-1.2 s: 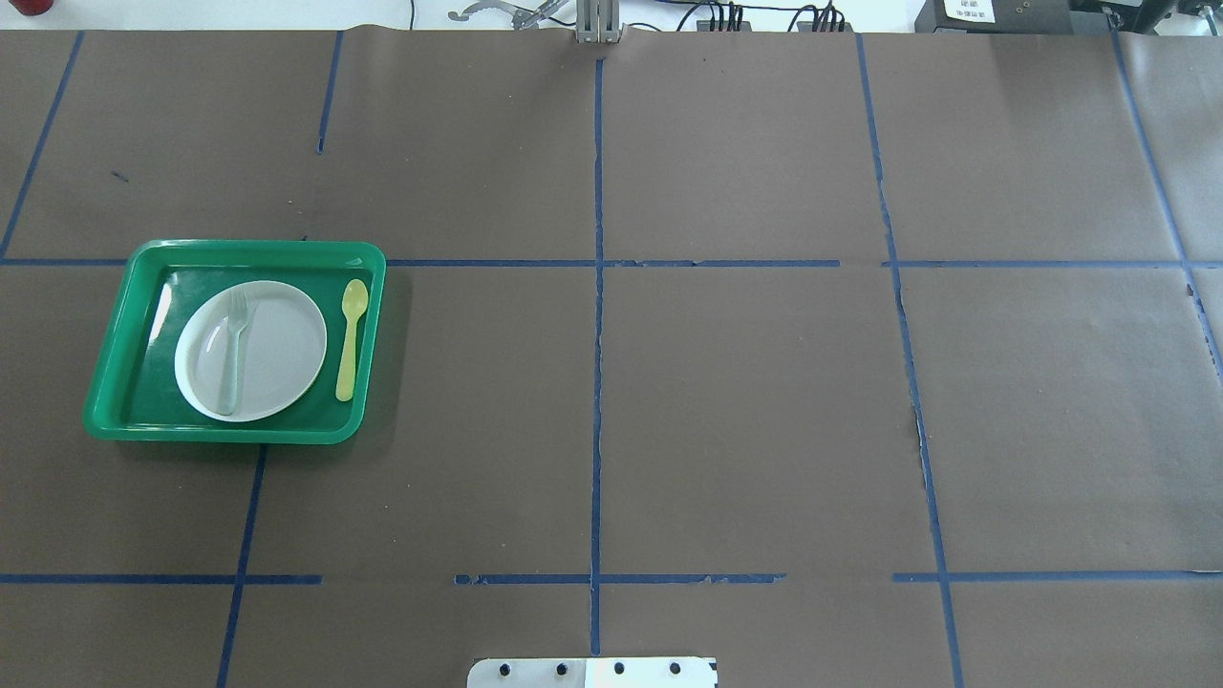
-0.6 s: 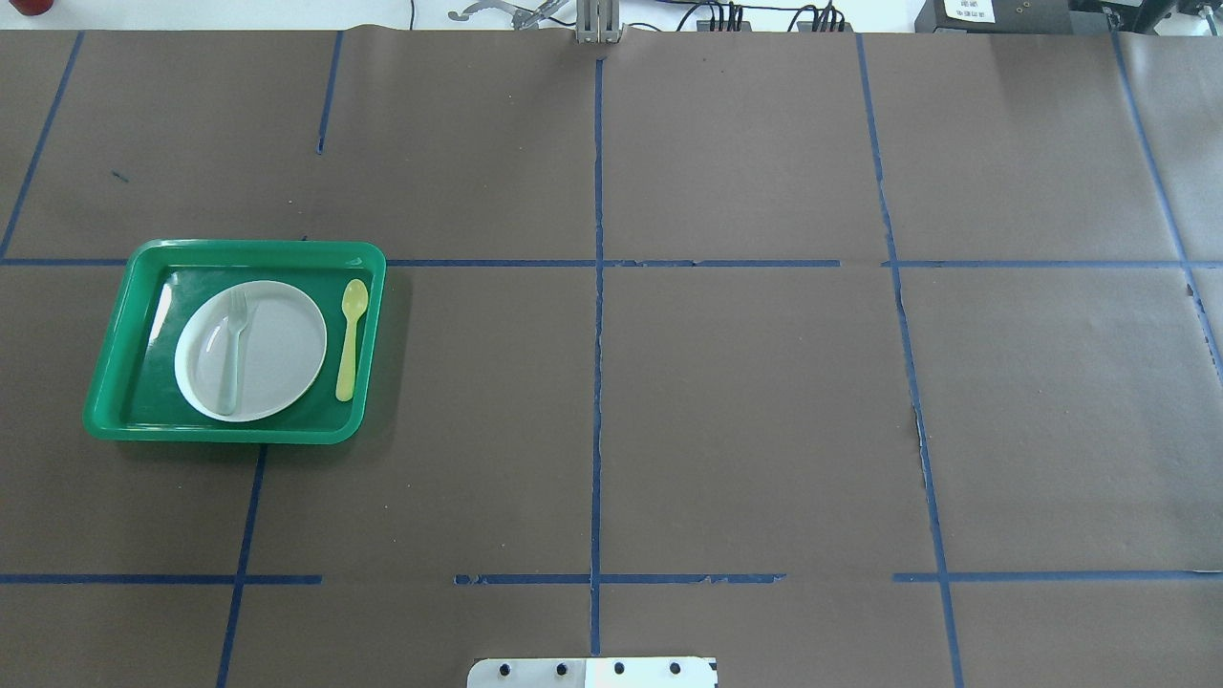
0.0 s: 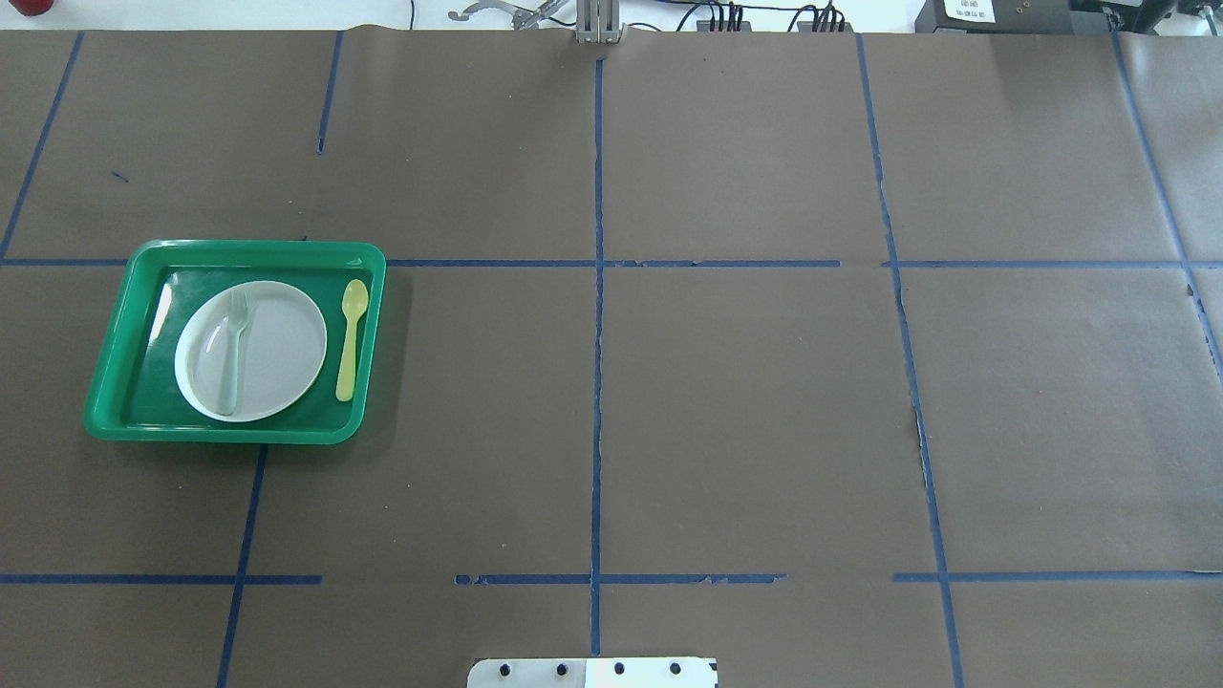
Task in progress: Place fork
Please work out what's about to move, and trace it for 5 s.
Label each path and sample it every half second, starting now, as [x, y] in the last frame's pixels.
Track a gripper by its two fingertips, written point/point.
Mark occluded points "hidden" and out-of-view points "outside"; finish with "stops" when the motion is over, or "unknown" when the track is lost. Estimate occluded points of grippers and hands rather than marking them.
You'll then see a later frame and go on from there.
pale green plastic fork: [235, 350] [235, 350] [235, 350] [235, 350] [235, 350] [235, 350] [235, 348] [210, 330] [167, 330] stops
robot's left gripper: outside outside [107, 296]/[178, 295] [181, 337]/[249, 337] [206, 350]/[265, 352] [215, 357]/[255, 358] [230, 358]/[243, 359] [204, 333]/[215, 333] [149, 335]/[161, 336] [154, 336]/[166, 336] [137, 325]/[169, 327]

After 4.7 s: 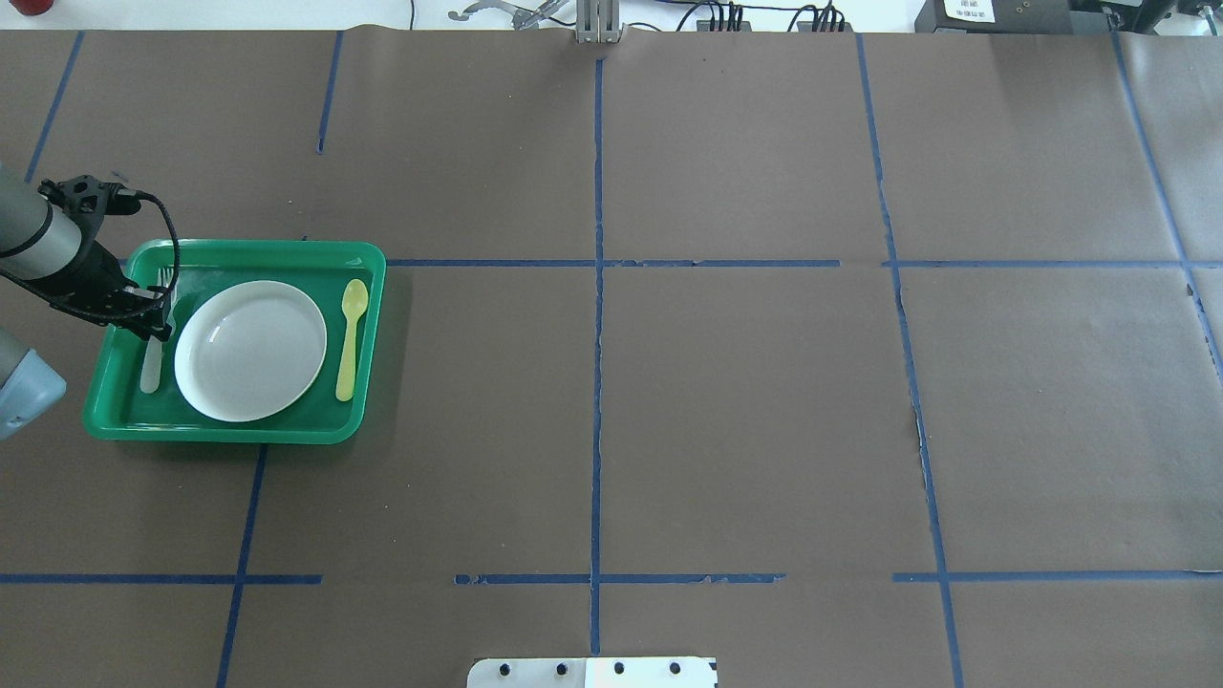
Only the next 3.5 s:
robot's left gripper: [155, 335]/[167, 336] [98, 294]/[152, 296] outside outside outside outside outside outside

